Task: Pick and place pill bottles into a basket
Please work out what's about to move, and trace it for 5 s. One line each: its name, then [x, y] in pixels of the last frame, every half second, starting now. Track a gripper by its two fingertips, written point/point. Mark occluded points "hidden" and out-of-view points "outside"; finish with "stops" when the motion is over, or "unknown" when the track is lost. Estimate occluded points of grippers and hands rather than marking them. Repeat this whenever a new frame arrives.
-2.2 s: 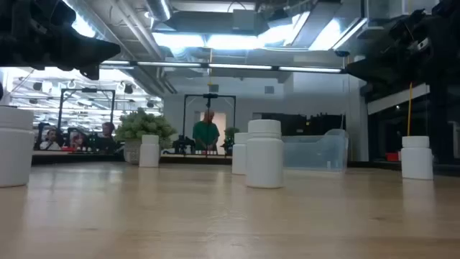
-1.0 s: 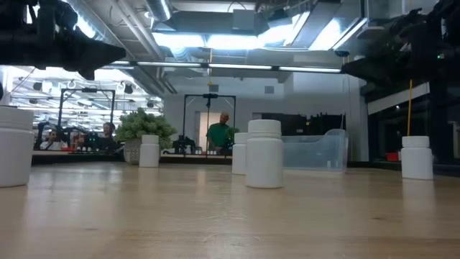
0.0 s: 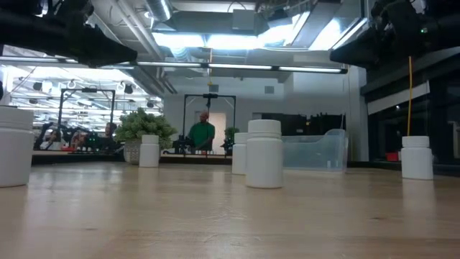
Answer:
white pill bottle: [417, 158] [417, 158] [417, 158] [417, 158] [417, 158] [417, 158] [417, 158] [417, 158] [417, 158] [415, 157] [404, 147]
robot's left gripper: [136, 58]/[137, 56] [135, 60]/[137, 56] [141, 56]/[141, 48] [163, 63]/[164, 58] [168, 67]/[170, 61] stops
robot's right gripper: [331, 55]/[330, 58] [331, 56]/[330, 66] [340, 63]/[341, 76] [377, 73]/[380, 89] [424, 93]/[428, 105] [424, 108]/[432, 116] [416, 131]/[429, 132] [409, 144]/[427, 141] [407, 146]/[423, 143] [410, 145]/[420, 143] [401, 134]/[410, 133]

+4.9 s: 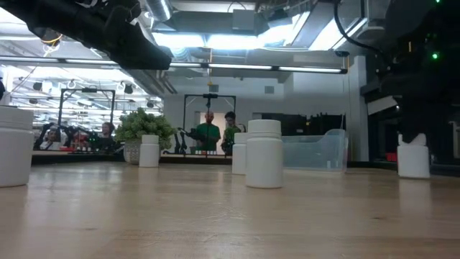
white pill bottle: [413, 155] [372, 113] [342, 73] [328, 69] [322, 83] [322, 99] [330, 120] [327, 131] [328, 138] [328, 144] [329, 145]
robot's right gripper: [407, 141]/[417, 140] [370, 97]/[376, 100] [339, 47]/[342, 53] [324, 58]/[330, 62] [321, 74]/[328, 77] [320, 89]/[326, 90] [328, 113]/[335, 112] [323, 120]/[330, 119] [323, 126]/[329, 125] [325, 135]/[332, 133] [326, 135]/[333, 134]

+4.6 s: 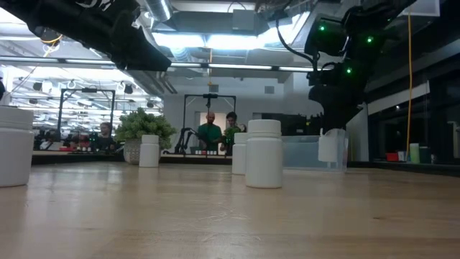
robot's left gripper: [166, 68]/[169, 64] [166, 68]/[170, 64] [166, 68]/[170, 64] [166, 68]/[170, 64] [166, 68]/[170, 64] [166, 68]/[170, 64] [166, 68]/[170, 64] [166, 68]/[170, 64] [170, 62]/[168, 59] [151, 55]/[147, 51] [143, 84]/[143, 82]
robot's right gripper: [325, 135]/[332, 133] [326, 136]/[334, 134] [326, 135]/[333, 134] [326, 141]/[333, 139] [326, 141]/[333, 139] [327, 142]/[336, 140] [326, 142]/[337, 139] [311, 117]/[321, 115] [283, 83]/[284, 83] [284, 79]/[284, 79] [291, 70]/[291, 71]

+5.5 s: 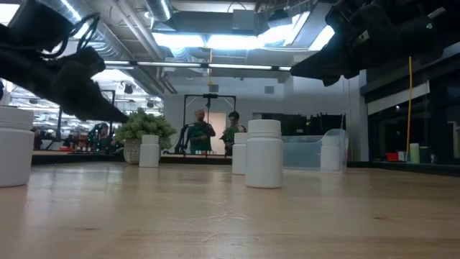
white pill bottle: [149, 151] [149, 151] [149, 151] [149, 151] [149, 151] [149, 151] [149, 151] [151, 151] [153, 151] [159, 145] [165, 110]
robot's left gripper: [128, 120]/[128, 119] [125, 127]/[126, 126] [123, 127]/[127, 125] [119, 136]/[126, 136] [122, 142]/[131, 145] [132, 145]/[141, 148] [138, 154]/[146, 156] [150, 160]/[159, 164] [155, 163]/[161, 165] [164, 160]/[167, 159] [175, 125]/[174, 118]

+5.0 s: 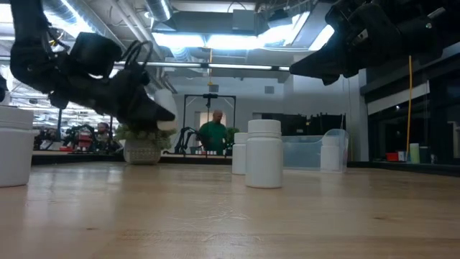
white pill bottle: [165, 110] [163, 72] [147, 29] [143, 29] [170, 33] [200, 38] [210, 42] stops
robot's left gripper: [175, 125]/[174, 118] [184, 90]/[180, 83] [155, 47]/[147, 38] [153, 47]/[143, 36] [181, 54]/[173, 45] [214, 64]/[208, 56] [221, 56]/[215, 49] [218, 63]/[212, 56] [218, 64]/[213, 59] stops
robot's right gripper: [291, 70]/[290, 71] [291, 70]/[290, 71] [290, 66]/[289, 67] [285, 46]/[284, 48] [274, 22]/[274, 23] [268, 35]/[267, 38] [237, 18]/[237, 31] [206, 25]/[211, 40] [205, 25]/[210, 41] [206, 26]/[209, 37] [206, 25]/[208, 34]

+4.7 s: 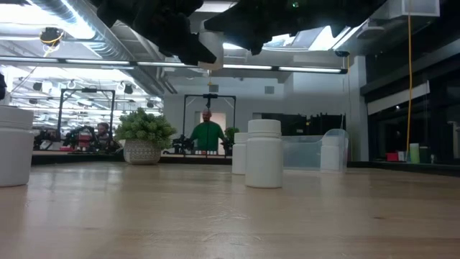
white pill bottle: [211, 44] [211, 44] [220, 39] [244, 27] [272, 41] [288, 63] [290, 77] [292, 94] [304, 115] [304, 131] [300, 144]
robot's left gripper: [219, 64]/[213, 59] [214, 66]/[208, 60] [171, 43]/[158, 32] [143, 42]/[135, 35] [144, 60]/[144, 60] [148, 61]/[148, 60] stops
robot's right gripper: [206, 26]/[208, 34] [206, 26]/[208, 34] [210, 24]/[211, 32] [239, 17]/[239, 25] [268, 24]/[269, 32] [284, 57]/[290, 60] [283, 68]/[289, 71] [283, 87]/[289, 90] [298, 107]/[305, 109] [291, 122]/[298, 123] [290, 135]/[298, 135]

